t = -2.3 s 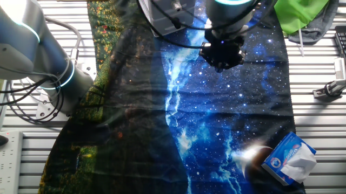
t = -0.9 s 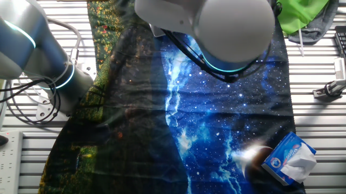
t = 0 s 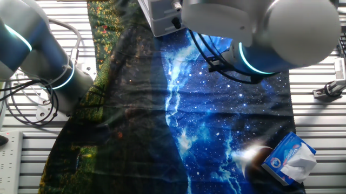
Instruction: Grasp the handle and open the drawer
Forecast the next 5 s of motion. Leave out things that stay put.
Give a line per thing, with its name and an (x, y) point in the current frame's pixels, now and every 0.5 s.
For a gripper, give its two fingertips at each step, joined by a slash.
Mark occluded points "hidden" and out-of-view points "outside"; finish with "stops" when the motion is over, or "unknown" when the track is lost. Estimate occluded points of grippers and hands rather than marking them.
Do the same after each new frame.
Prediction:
gripper: (220, 67)/(220, 67) (219, 67)/(219, 67) (219, 66)/(219, 66) (220, 66)/(220, 66) (220, 67)/(220, 67) (220, 66)/(220, 66) (219, 67)/(219, 67) (220, 67)/(220, 67) (219, 66)/(219, 66) (213, 62)/(213, 62) (206, 55)/(206, 55)

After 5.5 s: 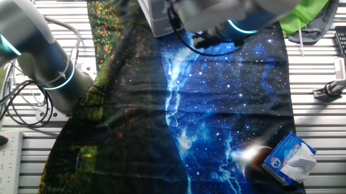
gripper: (198, 46)/(203, 45) (192, 39)/(197, 38) (186, 34)/(191, 33) stops

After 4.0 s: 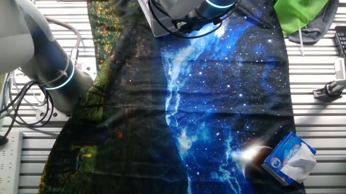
gripper: (184, 34)/(189, 33) (184, 34)/(188, 32) (184, 34)/(189, 33) (183, 34)/(188, 32) (178, 34)/(187, 30) (176, 33)/(185, 30) (174, 32)/(183, 29) stops

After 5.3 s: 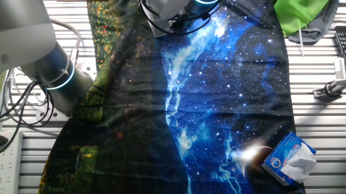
gripper: (176, 32)/(181, 30) (176, 32)/(181, 30) (176, 32)/(181, 30) (177, 33)/(181, 31) (177, 34)/(182, 32) (177, 35)/(182, 33) (177, 36)/(182, 34) (177, 37)/(182, 35) stops

